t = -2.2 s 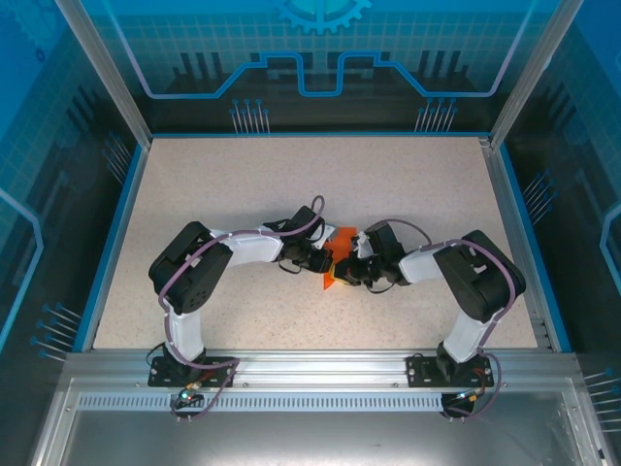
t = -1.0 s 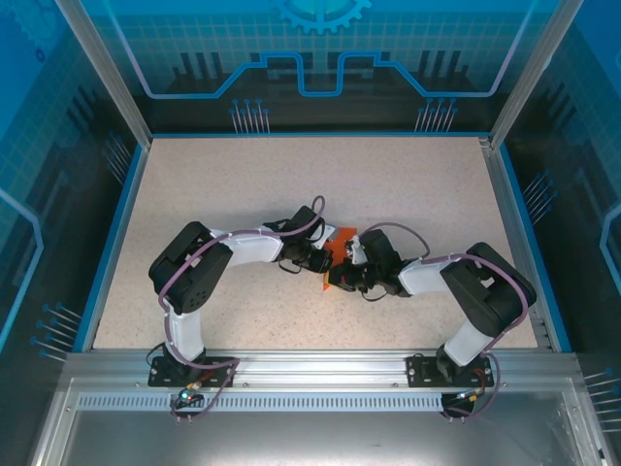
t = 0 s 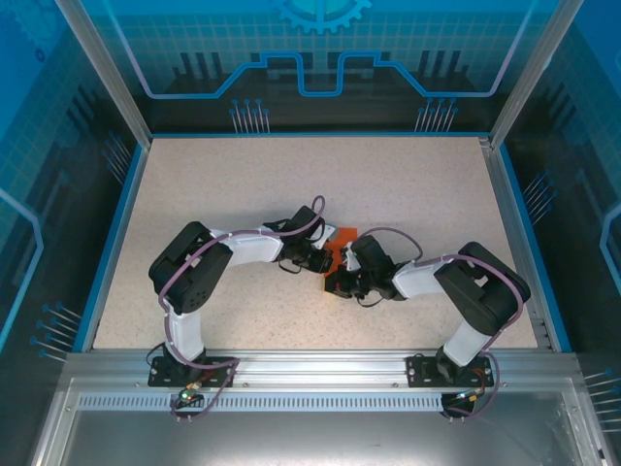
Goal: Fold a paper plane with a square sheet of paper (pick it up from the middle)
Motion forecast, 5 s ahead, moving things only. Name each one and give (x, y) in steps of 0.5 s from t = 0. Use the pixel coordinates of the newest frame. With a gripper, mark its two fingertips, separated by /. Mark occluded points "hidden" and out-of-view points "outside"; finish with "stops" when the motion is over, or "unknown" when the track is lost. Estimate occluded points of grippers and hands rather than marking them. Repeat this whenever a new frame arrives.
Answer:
robot's left gripper: (329, 267)/(329, 267) (329, 267)/(329, 267) (329, 267)/(329, 267) (329, 267)/(329, 267) (328, 267)/(328, 267) (328, 267)/(328, 267) (328, 267)/(328, 267) (328, 267)/(329, 267) (320, 252)/(328, 254) (326, 265)/(328, 265) (324, 266)/(325, 266)
robot's right gripper: (324, 288)/(324, 288) (325, 285)/(325, 285) (322, 285)/(322, 285) (334, 271)/(334, 271) (337, 272)/(337, 272) (346, 261)/(346, 261) (352, 258)/(352, 258) (353, 257)/(353, 257) (353, 257)/(353, 257) (354, 256)/(354, 256) (349, 250)/(349, 251)

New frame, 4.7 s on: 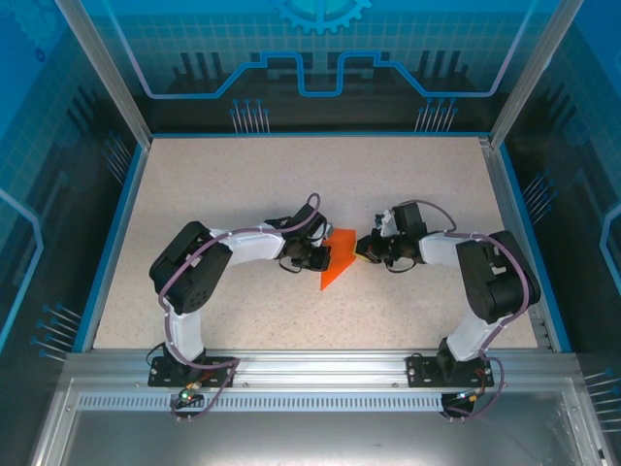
robot's left gripper: (324, 266)/(325, 266) (324, 266)/(325, 266) (324, 265)/(325, 266) (324, 266)/(325, 266) (323, 267)/(324, 267) (322, 267)/(323, 267) (323, 264)/(325, 265) (324, 260)/(326, 261) (322, 261)/(325, 262) (320, 272)/(330, 274) (320, 275)/(332, 278)
robot's right gripper: (354, 252)/(354, 252) (348, 255)/(348, 255) (354, 255)/(354, 255) (360, 247)/(361, 248) (371, 239)/(375, 242) (367, 232)/(371, 235) (367, 256)/(374, 261) (348, 255)/(356, 261) (337, 256)/(343, 260) stops

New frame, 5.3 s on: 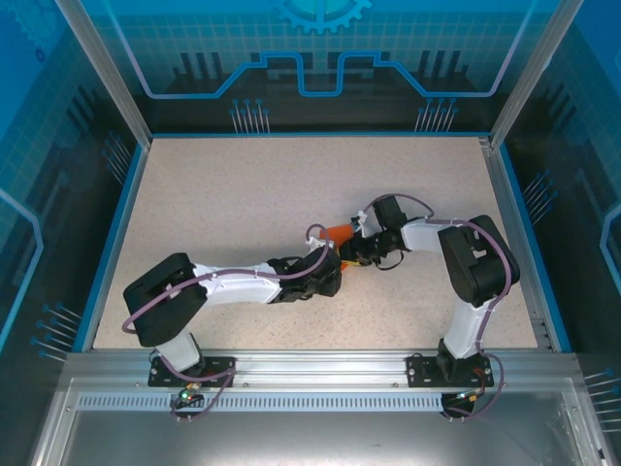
robot's right gripper: (337, 259)/(341, 260) (339, 258)/(342, 260) (338, 258)/(341, 259) (338, 257)/(340, 258) (337, 256)/(340, 257) (338, 256)/(339, 257) (338, 256)/(339, 257) (338, 256)/(339, 256) (338, 255)/(339, 256) (337, 255)/(340, 256) (358, 233)/(365, 236)

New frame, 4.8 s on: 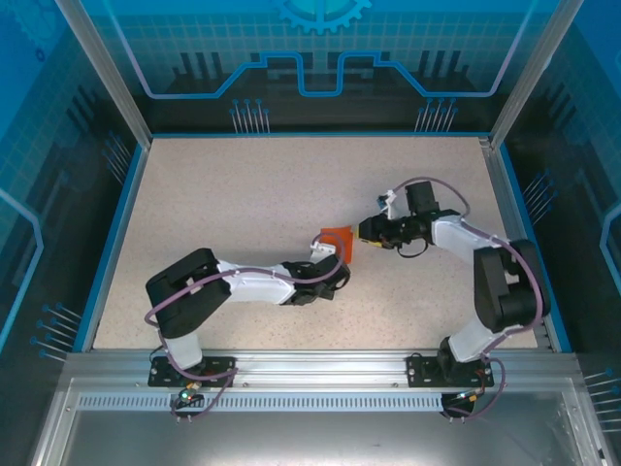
robot's right gripper: (355, 236)/(362, 239) (351, 247)/(356, 249) (335, 251)/(338, 252) (326, 251)/(329, 252) (326, 250)/(329, 251) (322, 248)/(325, 249) (323, 248)/(326, 249) (325, 248)/(328, 250) (323, 247)/(326, 248) (323, 248)/(326, 249) (317, 250)/(320, 251)

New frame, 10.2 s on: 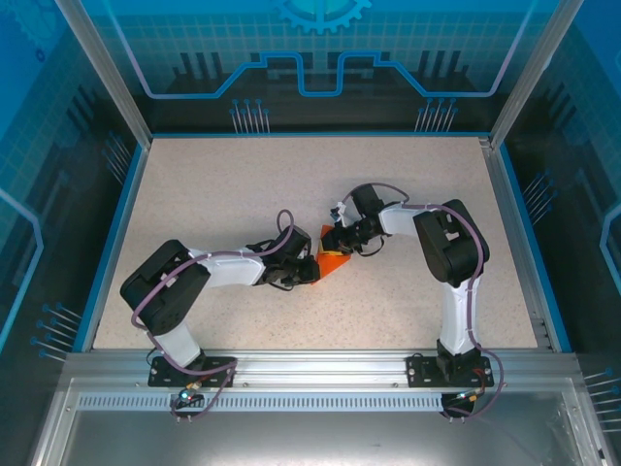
robot's left gripper: (312, 276)/(316, 275) (311, 277)/(316, 276) (311, 278)/(315, 277) (311, 279)/(312, 279) (310, 281)/(310, 281) (305, 274)/(308, 274) (326, 264)/(329, 263) (321, 268)/(324, 267) (320, 271)/(321, 270) (308, 278)/(309, 277) (321, 268)/(324, 267)

